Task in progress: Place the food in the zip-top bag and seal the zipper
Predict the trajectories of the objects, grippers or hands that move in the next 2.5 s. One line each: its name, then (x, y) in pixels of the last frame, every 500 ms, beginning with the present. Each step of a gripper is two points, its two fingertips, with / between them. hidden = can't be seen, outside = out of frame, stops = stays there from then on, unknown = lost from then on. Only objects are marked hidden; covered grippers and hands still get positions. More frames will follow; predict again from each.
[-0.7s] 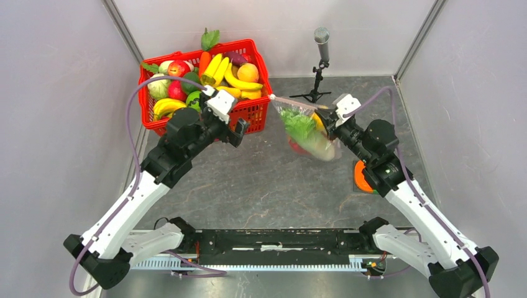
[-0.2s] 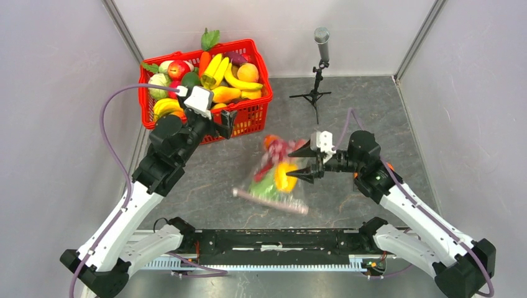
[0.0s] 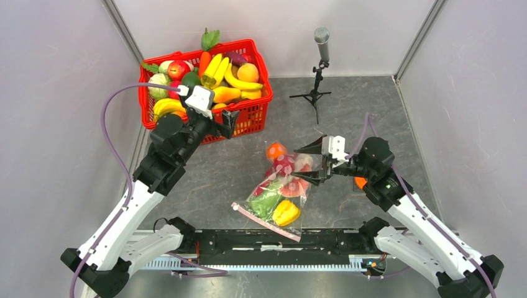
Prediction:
robot's left gripper: (212, 99)/(237, 110) (226, 105)/(248, 118) (230, 109)/(252, 122) (227, 110)/(250, 119) (217, 107)/(240, 112) (199, 111)/(221, 107)
robot's right gripper: (291, 172)/(293, 152) (281, 188)/(284, 178) (267, 181)/(271, 171) (283, 158)/(297, 143) (324, 135)/(348, 131) (350, 131)/(373, 132)

